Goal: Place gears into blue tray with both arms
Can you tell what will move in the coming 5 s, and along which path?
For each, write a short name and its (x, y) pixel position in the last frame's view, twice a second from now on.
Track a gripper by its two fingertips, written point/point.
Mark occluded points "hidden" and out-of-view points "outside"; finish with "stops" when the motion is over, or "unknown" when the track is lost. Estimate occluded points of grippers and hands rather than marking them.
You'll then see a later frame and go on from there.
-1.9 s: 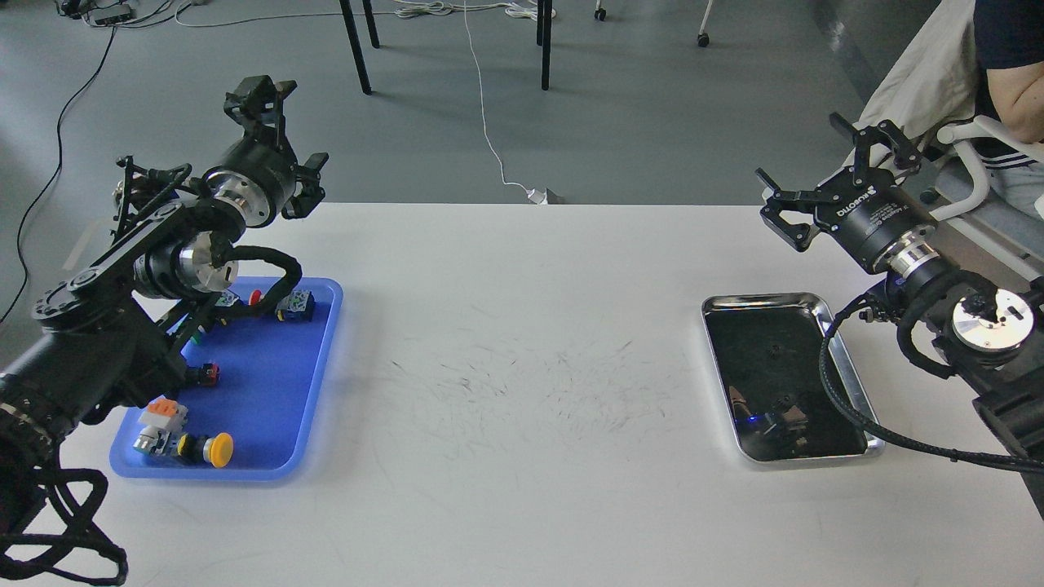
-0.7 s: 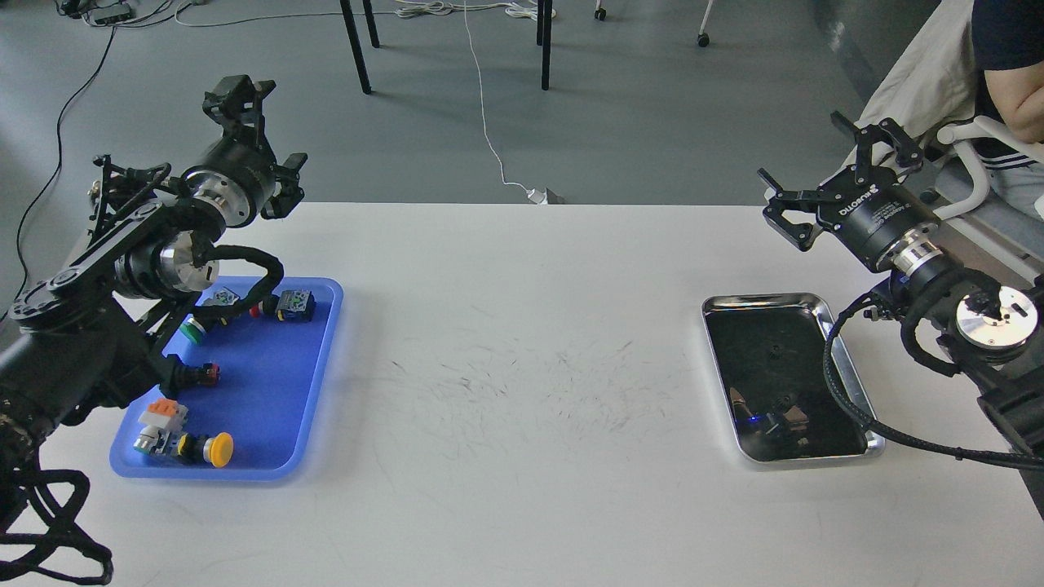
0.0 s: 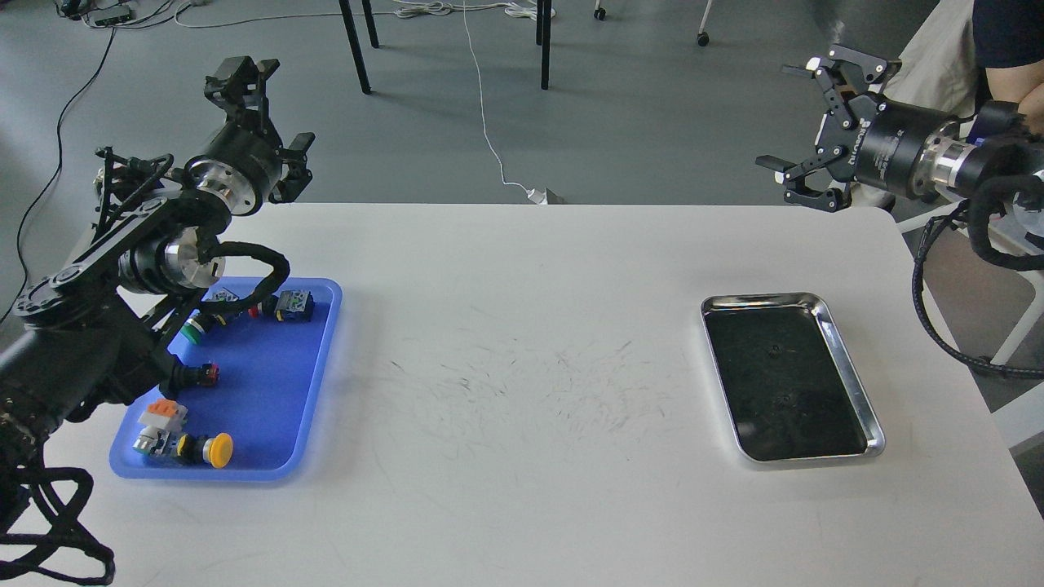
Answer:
small black gear: (737, 354) (737, 354) (737, 354) (737, 354) (737, 354) (647, 341) (556, 327) (493, 350) (494, 387) (507, 395) (509, 393)
robot's left gripper: (268, 66)/(304, 132) (260, 60)/(299, 126) (255, 56)/(295, 121) (252, 60)/(292, 125) (234, 55)/(275, 121) (225, 55)/(266, 121) (213, 52)/(256, 118) (201, 50)/(244, 117) (192, 51)/(235, 118) (189, 52)/(233, 119) (198, 59)/(239, 126)
robot's right gripper: (775, 73)/(759, 156) (753, 272)/(821, 284) (759, 330)/(826, 322) (749, 346)/(808, 340) (752, 349)/(775, 346) (761, 322)/(762, 322) (519, 281)/(520, 281) (485, 329)/(486, 330) (489, 379)/(499, 383) (482, 359)/(536, 381) (418, 260)/(473, 295)

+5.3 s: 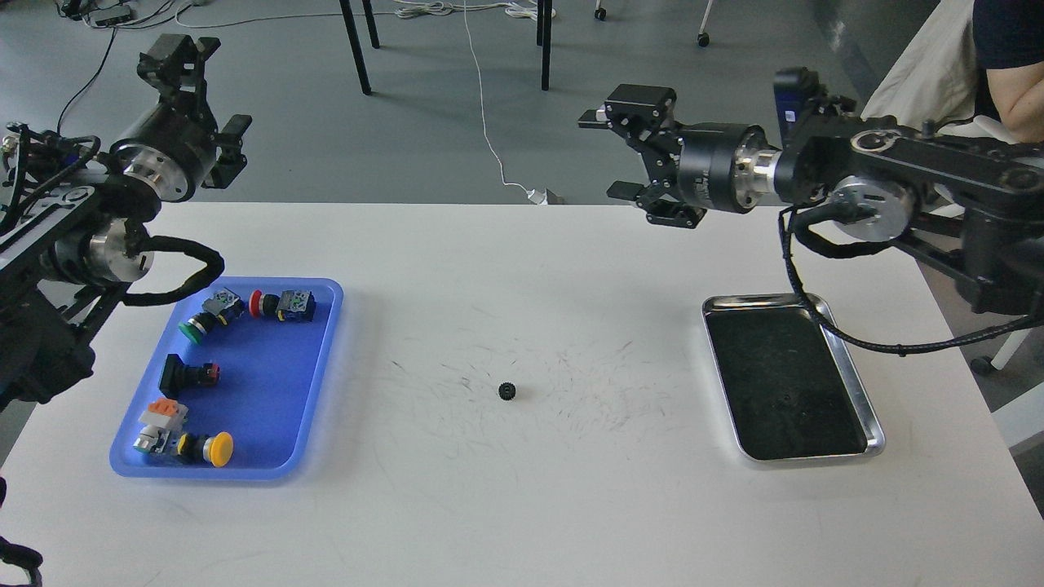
small black gear: (507, 391) (507, 391) (507, 391) (507, 391) (507, 391) (446, 348) (345, 328) (278, 359) stops
robot's left gripper: (203, 46)/(238, 116) (382, 128)/(364, 184) (510, 373)/(461, 343) (523, 397)/(482, 361) (522, 399)/(501, 381) (482, 379)/(478, 375) (306, 323)/(300, 320) (284, 358)/(271, 354) (294, 343)/(240, 331) (288, 108)/(254, 148) (271, 65)/(289, 133)
robot's right gripper: (556, 131)/(585, 193) (876, 73)/(816, 147) (922, 184)/(849, 224) (901, 205)/(831, 243) (899, 209)/(829, 246) (896, 208)/(826, 245) (893, 205)/(823, 243) (891, 203)/(821, 241) (890, 203)/(821, 241) (896, 163)/(823, 208) (809, 58)/(788, 143)

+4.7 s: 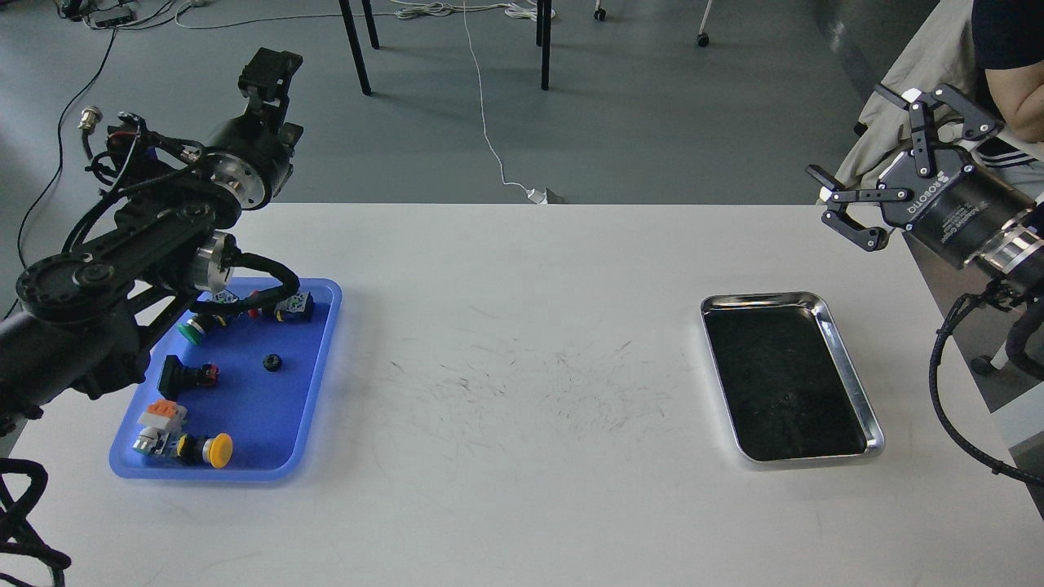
small black gear: (762, 401) (762, 401) (762, 401) (762, 401) (762, 401) (762, 401) (630, 305) (532, 341) (471, 385) (471, 410) (475, 414)
robot's left gripper: (289, 60)/(290, 124) (251, 71)/(277, 140) (228, 79)/(253, 147) (225, 78)/(250, 146) (223, 79)/(248, 147) (221, 78)/(247, 146) (213, 74)/(240, 142) (210, 65)/(238, 135) stops
robot's right gripper: (883, 98)/(817, 169) (682, 184)/(723, 227) (757, 352)/(819, 346) (749, 388)/(807, 382) (752, 394)/(787, 391) (770, 393)/(771, 392) (680, 259)/(681, 259) (505, 342)/(507, 343) (467, 372)/(470, 374) (457, 394)/(490, 413) (448, 343)/(494, 380)

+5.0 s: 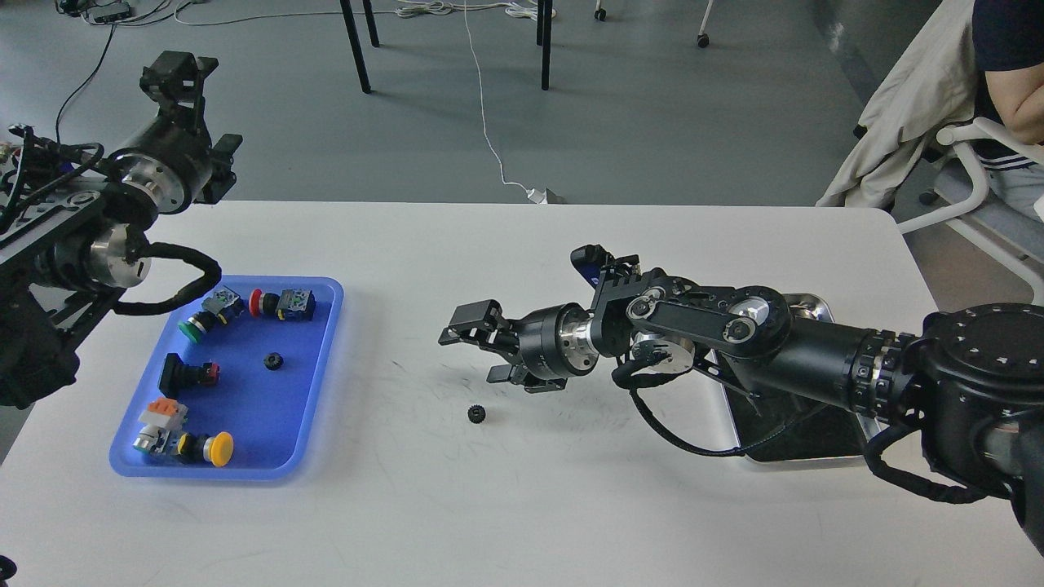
small black gear: (475, 414) (475, 414) (475, 414) (475, 414) (475, 414) (476, 415) (457, 397) (313, 357) (269, 375) (266, 387) (266, 388)
robot's left gripper: (203, 64)/(230, 134) (240, 71)/(247, 140) (417, 182)/(381, 215) (479, 384)/(433, 344) (500, 424)/(457, 381) (499, 421)/(477, 401) (474, 415)/(471, 413) (309, 314)/(304, 311) (273, 374)/(267, 372) (285, 375)/(228, 364) (306, 99)/(282, 147)
robot's right gripper: (446, 339)/(492, 376) (568, 114)/(569, 190) (1029, 145)/(938, 180) (981, 232)/(901, 246) (918, 200)/(843, 226) (917, 198)/(842, 225) (922, 197)/(847, 223) (931, 192)/(854, 219) (931, 188)/(854, 216) (932, 188)/(855, 216) (923, 146)/(844, 180)

